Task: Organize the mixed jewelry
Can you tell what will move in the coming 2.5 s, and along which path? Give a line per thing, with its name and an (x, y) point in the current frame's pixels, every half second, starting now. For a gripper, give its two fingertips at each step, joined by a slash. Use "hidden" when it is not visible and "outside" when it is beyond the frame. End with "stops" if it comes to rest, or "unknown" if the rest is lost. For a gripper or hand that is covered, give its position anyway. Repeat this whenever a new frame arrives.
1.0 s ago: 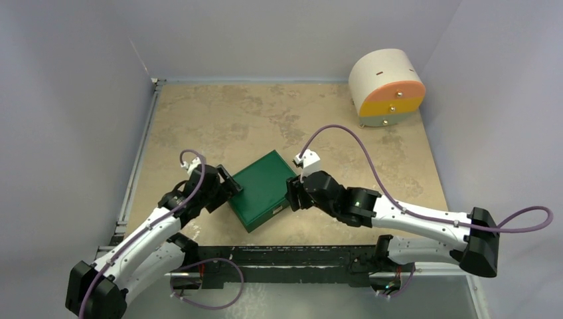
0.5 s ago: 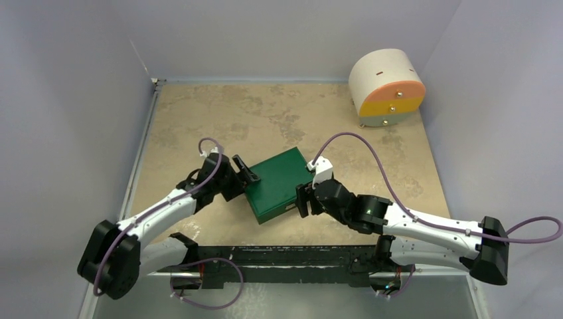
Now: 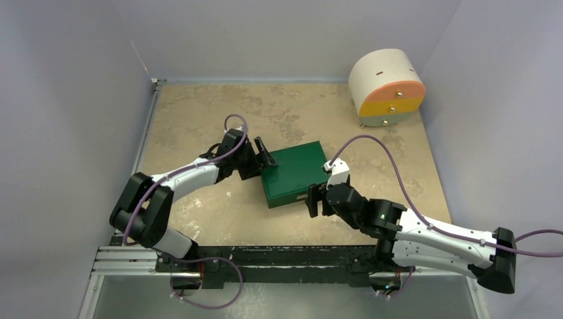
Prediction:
green jewelry box: (295, 174) (303, 164) stops
robot's left gripper: (259, 172)/(275, 163) (269, 153)/(285, 146) (253, 142)/(271, 137) (213, 123)/(236, 119) (179, 136)/(204, 132) (183, 149)/(207, 147)
robot's right gripper: (306, 200)/(327, 193) (313, 201)/(335, 196) (318, 196)/(342, 192) (334, 164)/(361, 166) (355, 153)/(384, 157) (367, 154)/(396, 159)

